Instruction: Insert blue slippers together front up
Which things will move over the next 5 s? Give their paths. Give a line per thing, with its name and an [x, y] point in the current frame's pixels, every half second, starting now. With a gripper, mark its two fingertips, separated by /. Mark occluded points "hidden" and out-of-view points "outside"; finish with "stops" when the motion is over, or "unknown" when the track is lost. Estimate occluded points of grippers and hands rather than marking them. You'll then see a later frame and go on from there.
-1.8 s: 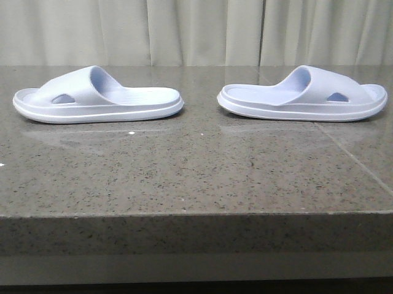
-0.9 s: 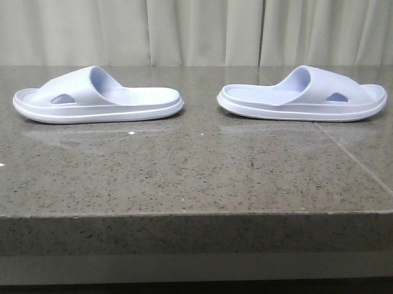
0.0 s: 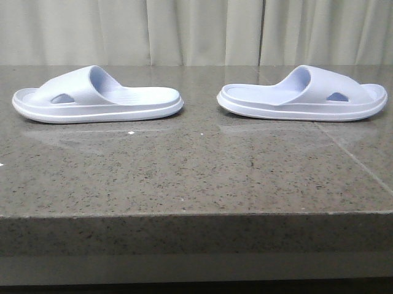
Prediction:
pale blue slipper: [97, 100] [97, 100] [97, 100] [97, 100] [97, 100] [97, 100] [97, 100] [97, 100] [104, 97] [119, 93] [120, 69]
left gripper: outside outside outside outside outside outside outside [32, 89]/[15, 109] [50, 82]/[41, 110] [58, 80]/[47, 92] [55, 52]/[45, 62]

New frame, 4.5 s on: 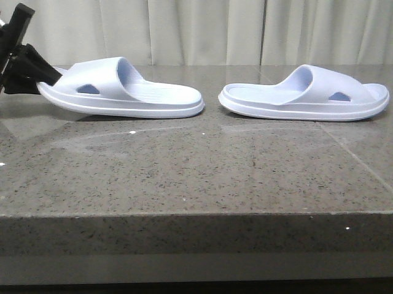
pale blue slipper: [119, 93] [120, 68] [120, 44] [120, 24] [120, 24] [120, 24] [120, 24] [121, 23] [123, 18] [131, 9] [156, 2]
pale blue slipper: [304, 99] [304, 99] [304, 99] [304, 99] [302, 99] [292, 99] [281, 99] [292, 59] [298, 2] hidden hidden
left gripper: [58, 80]/[47, 91] [55, 51]/[45, 62] [52, 23]/[43, 32] [49, 1]/[42, 9] [49, 1]/[42, 9] [49, 1]/[42, 9] [49, 1]/[42, 9] [50, 0]/[42, 8] [53, 0]/[45, 5] [55, 0]/[47, 2] outside
right gripper: outside outside outside outside [368, 79]/[388, 102] [356, 85]/[372, 101] [343, 91]/[355, 100] [349, 76]/[362, 85] outside outside outside

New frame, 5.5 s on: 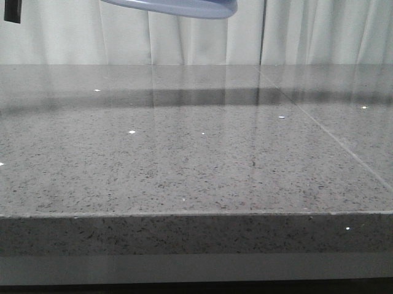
pale blue slipper: [161, 2] [161, 4] [168, 5] [173, 8] [161, 32] [155, 86] [151, 102] [152, 111] stops
pale blue slipper: hidden hidden hidden [221, 1] [217, 24] [209, 68] [203, 81] stops
left gripper: outside outside outside outside [98, 3]/[87, 14] [93, 59]/[81, 70] [92, 82]/[73, 115] [31, 67]/[12, 83] outside outside outside

